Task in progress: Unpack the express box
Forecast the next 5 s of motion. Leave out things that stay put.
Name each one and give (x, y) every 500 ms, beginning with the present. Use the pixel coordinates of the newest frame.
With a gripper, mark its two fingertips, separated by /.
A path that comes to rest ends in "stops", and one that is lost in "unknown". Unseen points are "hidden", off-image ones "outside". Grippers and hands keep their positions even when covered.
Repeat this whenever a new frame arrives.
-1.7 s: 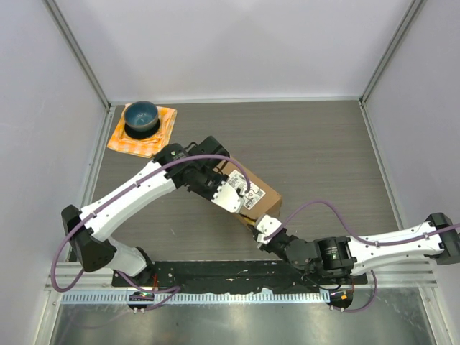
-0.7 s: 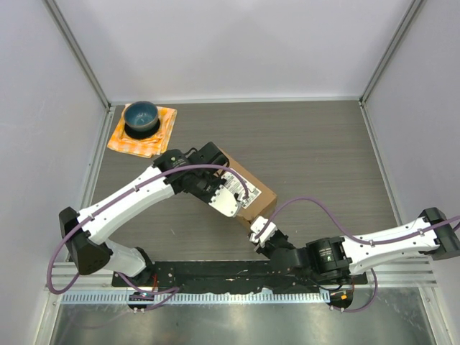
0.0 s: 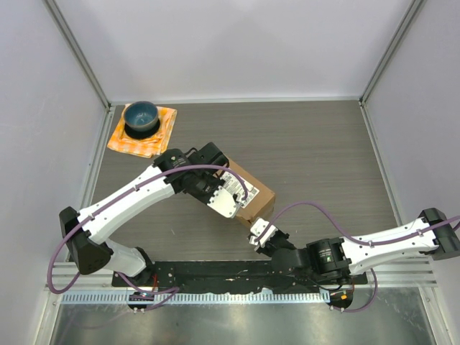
cardboard express box: (241, 189) (240, 188) (237, 187) (235, 183) (233, 180) (241, 175) (232, 172) (231, 171) (233, 165) (231, 166) (229, 169)
yellow utility knife: hidden hidden (251, 222) hidden (267, 210) (295, 185) (294, 175) (288, 182) hidden hidden (284, 181)
blue oblong case: hidden hidden hidden hidden hidden (241, 177) (229, 178) (229, 178) (233, 173) hidden hidden
robot's left gripper: (202, 187)/(202, 187) (201, 187)/(201, 187) (199, 186)/(199, 186) (196, 177)/(196, 178) (199, 174)/(199, 174) (220, 160)/(220, 161) (202, 175)/(202, 176) (208, 171)/(208, 171) (217, 168)/(217, 169) (215, 171)/(215, 171) (211, 175)/(211, 175)
robot's right gripper: (254, 228)/(257, 225) (254, 228)/(257, 225) (250, 224)/(254, 221) (250, 226)/(253, 224) (254, 223)/(257, 221) (295, 183)/(299, 184) (296, 168)/(298, 170) (283, 174)/(298, 186) (259, 210)/(274, 197) (237, 221)/(250, 196) (231, 206)/(243, 184)

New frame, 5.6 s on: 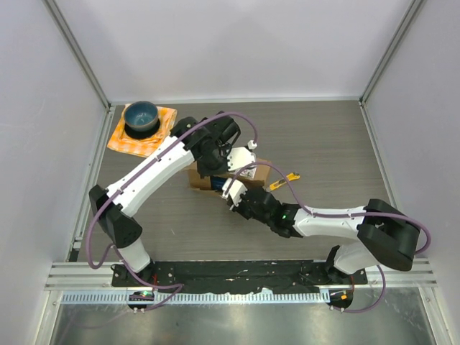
cardboard express box: (228, 174) (232, 173) (233, 173) (236, 183) (239, 193) (244, 201) (239, 203) (235, 202) (227, 192) (222, 188) (221, 194)
blue oblong case: (224, 184) (229, 181) (231, 182) (234, 188) (237, 195) (243, 201) hidden hidden hidden (223, 190) hidden
robot's left gripper: (211, 175)/(211, 175) (215, 169)/(215, 169) (217, 172)/(217, 173) (220, 183)/(220, 184) (220, 183)/(220, 184) (224, 194)/(224, 195) (224, 195)/(224, 195) (223, 194)/(223, 194) (217, 180)/(217, 180) (213, 180)/(213, 181) (212, 192)/(212, 192)
robot's right gripper: (233, 203)/(235, 199) (235, 220)/(238, 217) (223, 212)/(235, 196) (233, 200)/(241, 191) (234, 218)/(249, 201) (231, 213)/(244, 196) (228, 211)/(238, 197) (226, 214)/(236, 199) (230, 210)/(230, 210) (230, 212)/(239, 201) (220, 209)/(231, 189)

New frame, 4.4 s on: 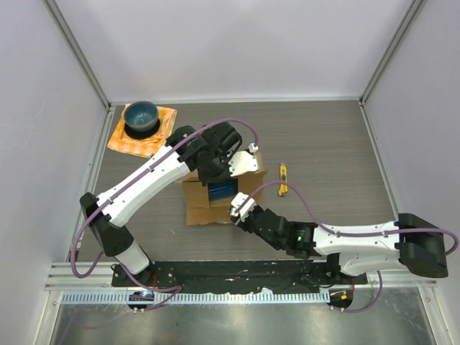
cardboard express box: (222, 188) (221, 194) (220, 197) (218, 197) (218, 195) (209, 188) (198, 181) (201, 183) (208, 188) (214, 190) (217, 192)
yellow utility knife: (282, 180) (283, 179) (284, 179) (284, 179) (284, 179) (284, 179) (284, 177) (286, 172) stops
blue oblong case: (223, 190) hidden hidden hidden hidden (233, 206) (254, 201) hidden (280, 194) stops
robot's left gripper: (212, 179)/(212, 180) (213, 192)/(213, 192) (213, 197)/(213, 197) (210, 197)/(210, 197) (209, 193)/(209, 193) (199, 186)/(199, 187) (186, 179)/(186, 179) (187, 181)/(187, 181) (195, 183)/(195, 183) (202, 183)/(202, 184) (203, 190)/(203, 191)
robot's right gripper: (233, 211)/(240, 202) (221, 210)/(233, 191) (213, 208)/(223, 187) (208, 202)/(213, 192) (210, 220)/(215, 208) (230, 219)/(237, 208) (268, 199)/(280, 194) (277, 203)/(288, 202) (259, 193)/(283, 184) (226, 225)/(241, 204) (212, 205)/(226, 187)

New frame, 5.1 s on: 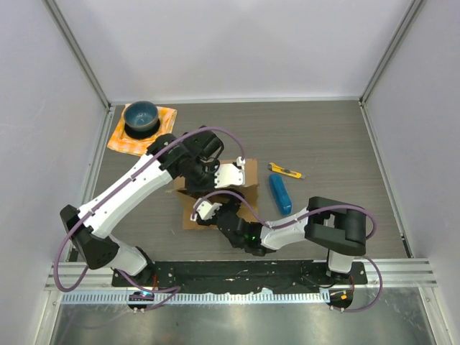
cardboard express box: (218, 193) (220, 195) (220, 195) (221, 191) (221, 188) (220, 187) (219, 187) (218, 185) (221, 186) (211, 184) (193, 176)
plaid oblong case: hidden hidden hidden hidden (221, 195) hidden hidden hidden hidden (212, 195) (195, 185)
robot's left gripper: (204, 191)/(204, 191) (208, 198)/(208, 198) (210, 203)/(210, 204) (213, 204)/(213, 204) (209, 186)/(209, 186) (207, 188)/(207, 188) (206, 188)/(206, 188) (204, 185)/(204, 185) (206, 184)/(206, 184) (195, 184)/(195, 184) (186, 178)/(186, 179)
robot's right gripper: (212, 203)/(226, 185) (208, 203)/(220, 185) (209, 193)/(214, 187) (212, 202)/(212, 202) (216, 210)/(216, 210) (210, 205)/(221, 192) (207, 201)/(219, 185) (206, 195)/(217, 178) (211, 194)/(216, 186) (224, 212)/(228, 206) (224, 213)/(235, 199)

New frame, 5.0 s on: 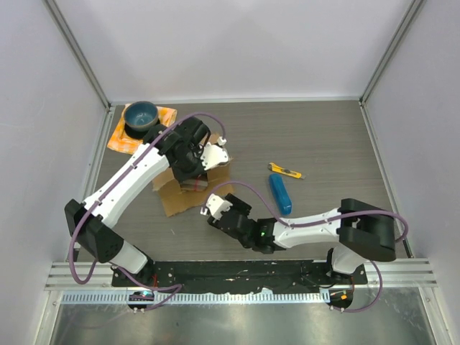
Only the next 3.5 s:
cardboard express box: (193, 175) (200, 176) (208, 179) (207, 178) (207, 183) (203, 183) (196, 178) (197, 176)
plaid oblong case: (194, 185) hidden hidden (208, 189) (206, 200) (216, 207) (244, 207) (261, 205)
robot's left gripper: (186, 179)/(187, 179) (191, 182)/(191, 182) (197, 181)/(197, 182) (199, 178)/(199, 178) (198, 180)/(198, 180) (188, 178)/(188, 179) stops
robot's right gripper: (223, 212)/(234, 199) (200, 201)/(212, 182) (203, 196)/(218, 178) (208, 195)/(225, 182) (210, 206)/(221, 195) (224, 216)/(237, 205) (258, 214)/(275, 210) (258, 220)/(281, 216)

